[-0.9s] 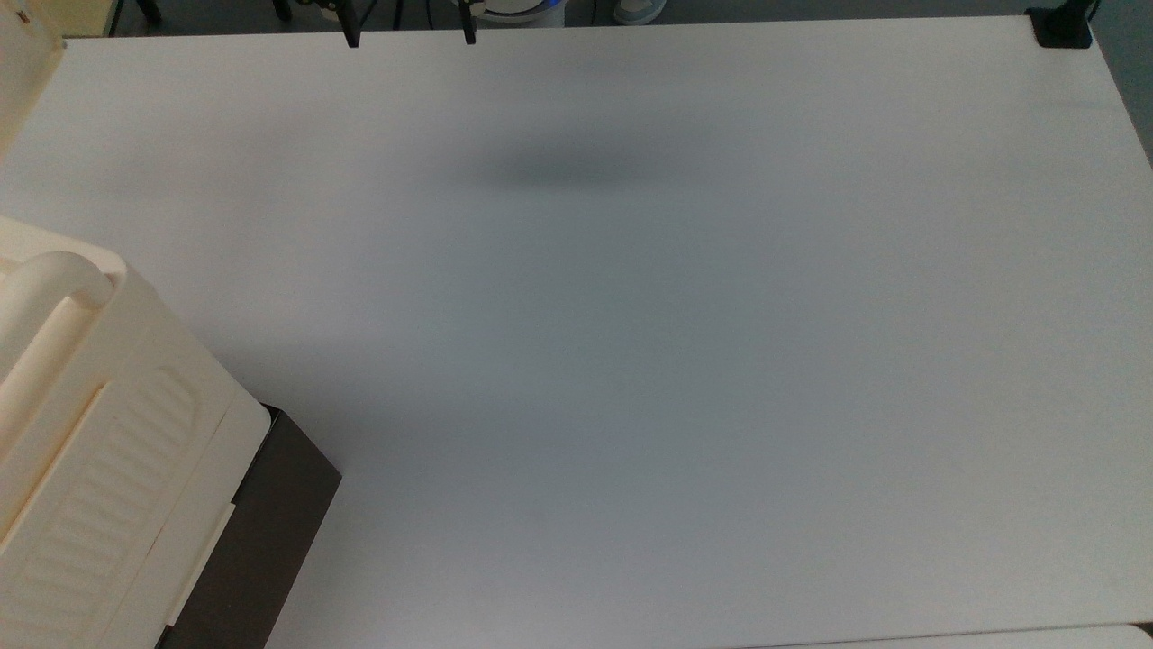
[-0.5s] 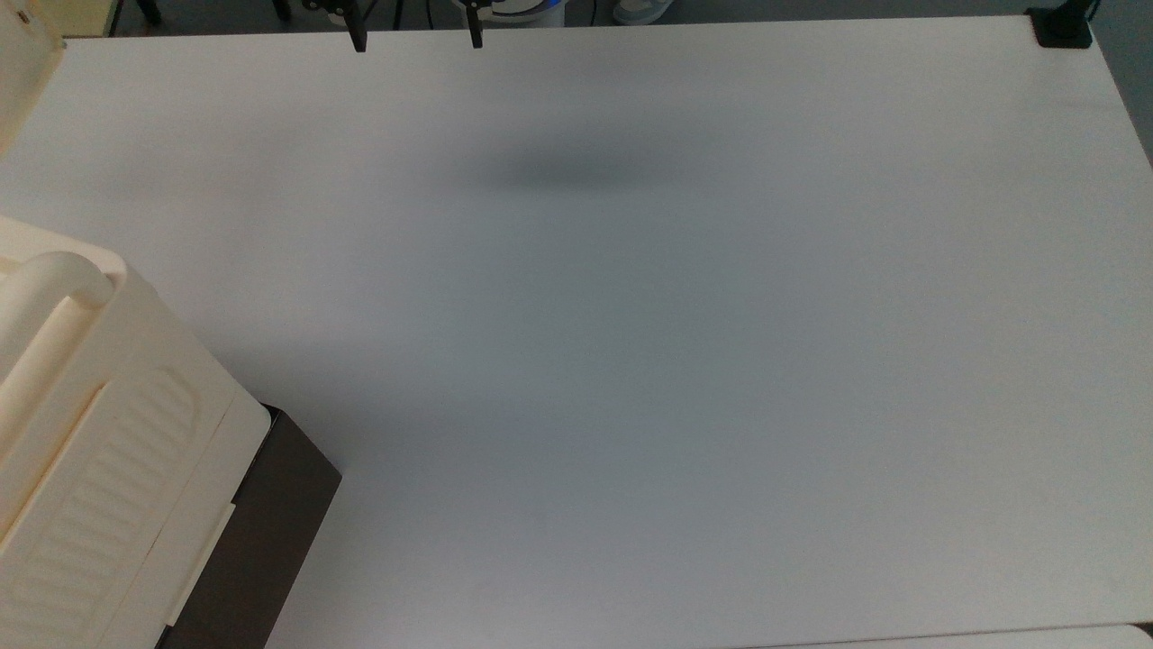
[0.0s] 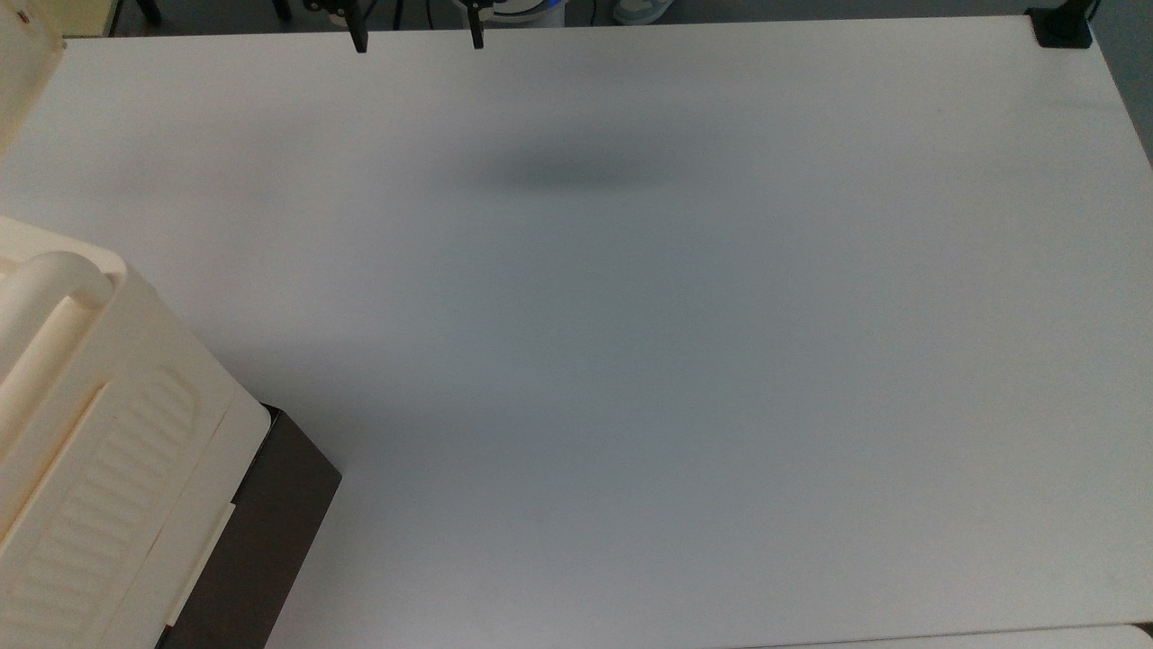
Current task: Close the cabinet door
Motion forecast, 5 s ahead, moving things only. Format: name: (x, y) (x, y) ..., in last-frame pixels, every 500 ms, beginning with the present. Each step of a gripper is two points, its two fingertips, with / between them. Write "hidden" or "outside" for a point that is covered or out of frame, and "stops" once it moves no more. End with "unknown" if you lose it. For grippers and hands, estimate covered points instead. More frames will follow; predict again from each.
cream plastic cabinet door: (14, 61) (14, 61) (14, 61) (14, 61) (14, 61) (14, 61) (14, 61) (38, 82) (80, 146) (87, 212) (77, 271)
gripper: (370, 59)/(475, 54) (331, 45)/(434, 45) (224, 11)/(251, 13) outside outside outside outside outside (17, 108)/(18, 108) outside outside

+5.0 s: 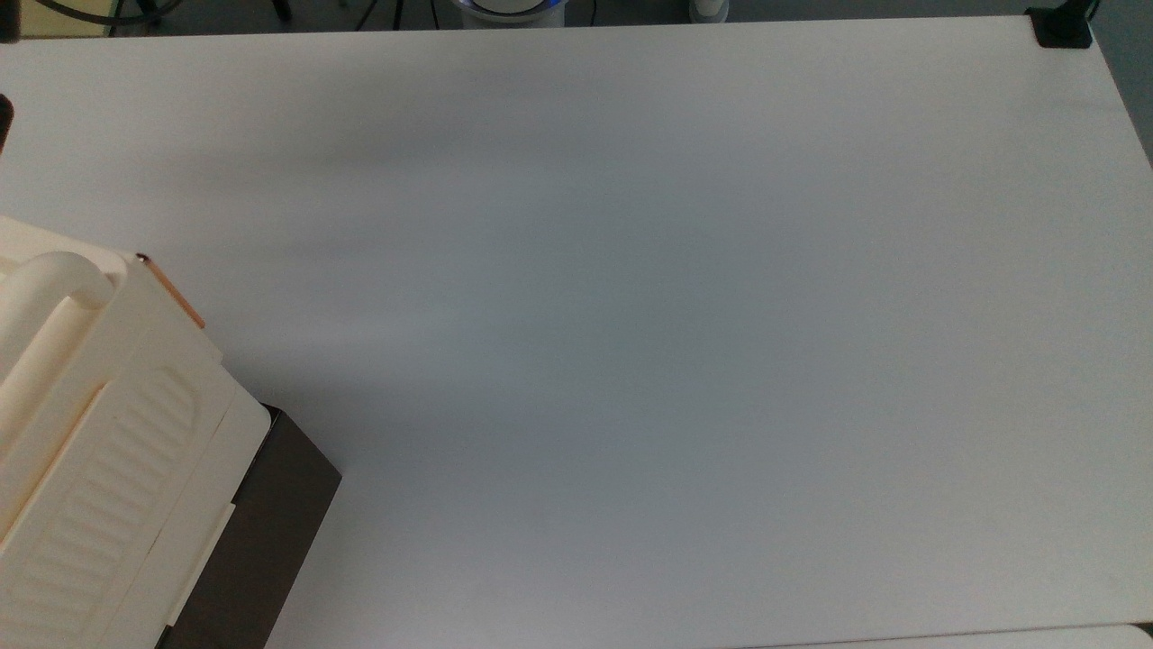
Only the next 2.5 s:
gripper: outside outside outside (117, 181)/(119, 182) (235, 50)/(284, 48) (317, 1)/outside

